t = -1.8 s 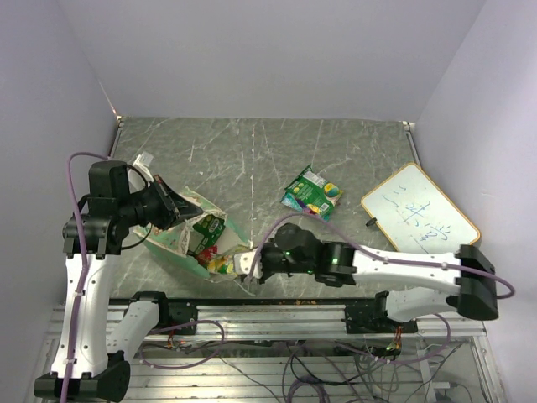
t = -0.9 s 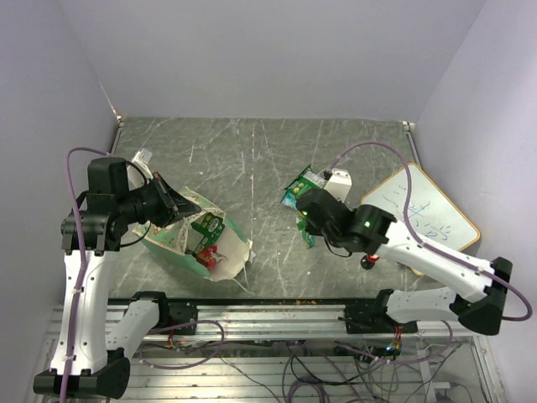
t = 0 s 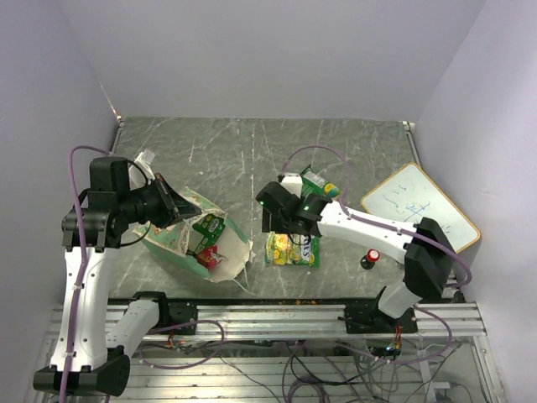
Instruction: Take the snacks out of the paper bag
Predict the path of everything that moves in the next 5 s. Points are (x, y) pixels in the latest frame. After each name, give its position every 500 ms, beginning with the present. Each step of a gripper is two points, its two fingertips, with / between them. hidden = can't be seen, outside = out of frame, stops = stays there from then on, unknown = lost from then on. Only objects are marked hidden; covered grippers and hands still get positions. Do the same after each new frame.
small red snack packet: (209, 257) (209, 257) (208, 257) hidden (211, 251) (214, 252) (247, 251) hidden hidden hidden hidden
robot's right gripper: (268, 225)/(287, 226) (254, 249)/(270, 236) (224, 284)/(220, 259) (214, 268)/(207, 249) (209, 264)/(206, 256) (217, 252)/(216, 250) (250, 260)/(250, 259) (296, 226)/(297, 225) (262, 193)/(264, 192) (257, 207)/(270, 198) (256, 211)/(269, 196)

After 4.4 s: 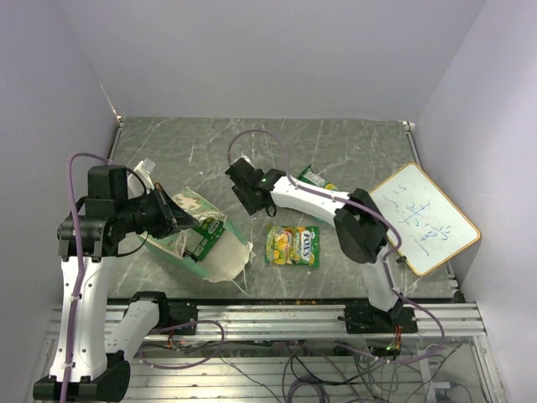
green patterned paper bag: (195, 238) (194, 238) (194, 238) (193, 238) (191, 237) (189, 232) (187, 229) (194, 237) (201, 245) (206, 253) (206, 258)
robot's left gripper: (198, 221)/(198, 221) (199, 215)/(199, 215) (199, 214)/(199, 214) (202, 219)/(202, 219) (203, 220)/(203, 220) (203, 226)/(203, 226) (202, 225)/(202, 225) (201, 214)/(201, 214) (203, 205)/(203, 205) (204, 207)/(204, 207) (204, 222)/(204, 222)
robot's right gripper: (255, 207)/(267, 198) (258, 207)/(273, 195) (238, 269)/(238, 245) (228, 272)/(221, 253) (220, 257)/(214, 239) (210, 245)/(205, 227) (201, 226)/(201, 225) (205, 234)/(205, 233) (223, 245)/(222, 244) (228, 260)/(228, 258) (228, 276)/(227, 271)

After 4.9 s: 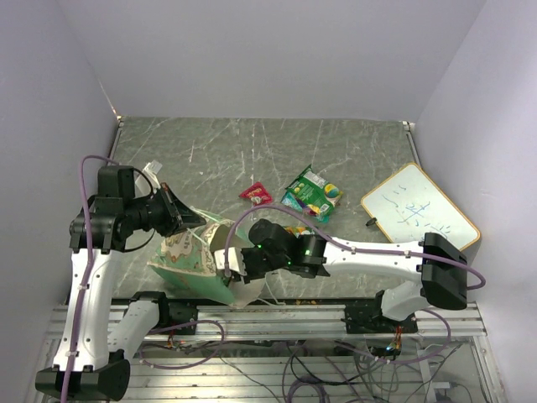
green candy packet with white labels: hidden hidden hidden (222, 249) (222, 247) hidden (223, 253) (233, 272) (291, 229) (311, 223) (304, 233)
robot's left gripper: (205, 220)/(205, 220) (204, 224)/(204, 224) (204, 229)/(204, 229) (204, 227)/(204, 227) (204, 228)/(204, 228) (204, 230)/(204, 230) (202, 223)/(202, 223) (199, 215)/(199, 215) (193, 215)/(193, 215) stops
robot's right gripper: (230, 276)/(229, 271) (226, 277)/(224, 270) (243, 272)/(240, 259) (231, 263)/(228, 251) (219, 255)/(216, 243) (210, 257)/(205, 246) (216, 251)/(215, 250) (247, 253)/(247, 252) (305, 229)/(306, 228) (323, 230)/(324, 230) (317, 237)/(318, 237)

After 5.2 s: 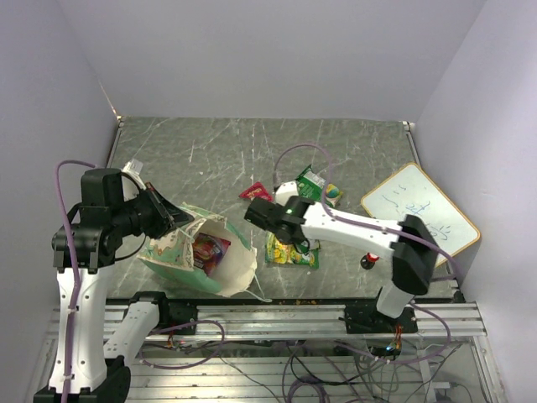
green patterned paper bag: (200, 252) (193, 243) (187, 234) (194, 234) (200, 238) (197, 238) (194, 235) (190, 232) (180, 230) (185, 240) (190, 242)
purple Fox's candy packet: (207, 252) (203, 245) (198, 239) (198, 237) (199, 240) (198, 239) (196, 236) (193, 235) (185, 236) (197, 242) (217, 245)
robot's left gripper: (193, 216)/(193, 216) (190, 214)/(190, 214) (171, 182)/(171, 182) (191, 193)/(191, 193) (201, 221)/(201, 221) (203, 219)/(203, 219) (204, 218)/(204, 218) (206, 217)/(206, 217) (204, 220)/(204, 220) (202, 214)/(202, 214) (202, 206)/(202, 206)
robot's right gripper: (295, 235)/(297, 234) (257, 241)/(279, 241) (243, 232)/(265, 223) (245, 241)/(264, 233) (261, 291)/(256, 264) (215, 283)/(208, 265) (201, 253)/(197, 236) (201, 250)/(197, 233) (187, 235)/(187, 234) (198, 234)/(198, 233) (221, 243)/(221, 243)

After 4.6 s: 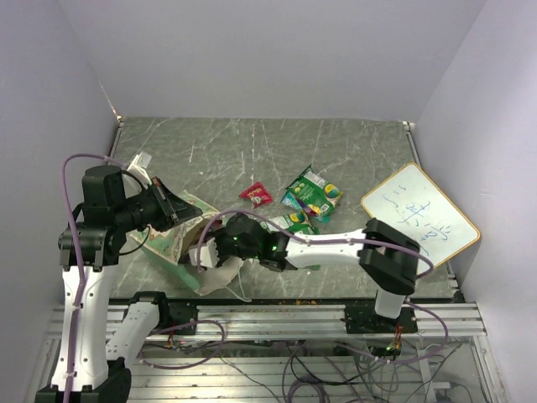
green patterned paper bag: (188, 243) (191, 242) (193, 242) (195, 246) (198, 250) (193, 255) (193, 256) (192, 254) (191, 251) (187, 248) (185, 249)
purple Fox's candy packet: (202, 244) (222, 246) (242, 245) (265, 243) (287, 241) (290, 243) stops
small blue snack packet: hidden hidden (190, 254) (186, 258) (183, 262) (177, 264) (178, 264) (179, 264) (183, 264) (185, 263) hidden
green snack packet with fruit print: (315, 191) (315, 191) (315, 191) (317, 191) (319, 191) (327, 191) (344, 186) stops
robot's left gripper: (201, 210)/(201, 210) (202, 205)/(202, 205) (199, 203)/(199, 203) (193, 201)/(193, 201) (190, 233)/(190, 233) (175, 253)/(175, 253) (186, 235)/(186, 235) (194, 229)/(194, 229) (199, 226)/(199, 226) (203, 225)/(203, 225) (203, 227)/(203, 227)
robot's right gripper: (204, 237)/(204, 236) (232, 246)/(232, 245) (277, 226)/(278, 225) (304, 200)/(304, 199) (296, 247)/(296, 246) (294, 261)/(294, 260) (292, 263)/(297, 247) (263, 256)/(268, 232) (226, 289)/(225, 272) (205, 286)/(203, 269) (196, 276)/(190, 259)

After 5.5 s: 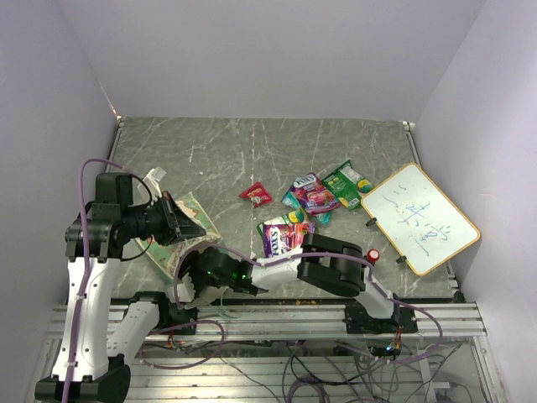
green patterned paper bag: (181, 248) (184, 242) (188, 239) (194, 243) (194, 244) (194, 238) (191, 232) (184, 225) (182, 225) (182, 229) (184, 231)
small blue snack packet: hidden hidden hidden hidden (196, 263) (216, 257) (251, 227) (287, 191) hidden hidden (279, 181)
robot's left gripper: (205, 231)/(205, 231) (206, 228)/(206, 228) (205, 228)/(205, 228) (202, 243)/(202, 243) (202, 235)/(202, 235) (202, 222)/(202, 222) (198, 213)/(198, 213) (194, 208)/(194, 208) (194, 202)/(194, 202) (191, 207)/(191, 207) (198, 202)/(198, 202)
robot's right gripper: (179, 276)/(174, 262) (177, 264)/(177, 263) (185, 251)/(185, 251) (202, 252)/(202, 251) (200, 255)/(200, 254) (219, 252)/(219, 252) (256, 226)/(257, 225) (294, 190)/(294, 189) (277, 173)/(277, 172) (273, 174)/(274, 173) (257, 165)/(276, 153)

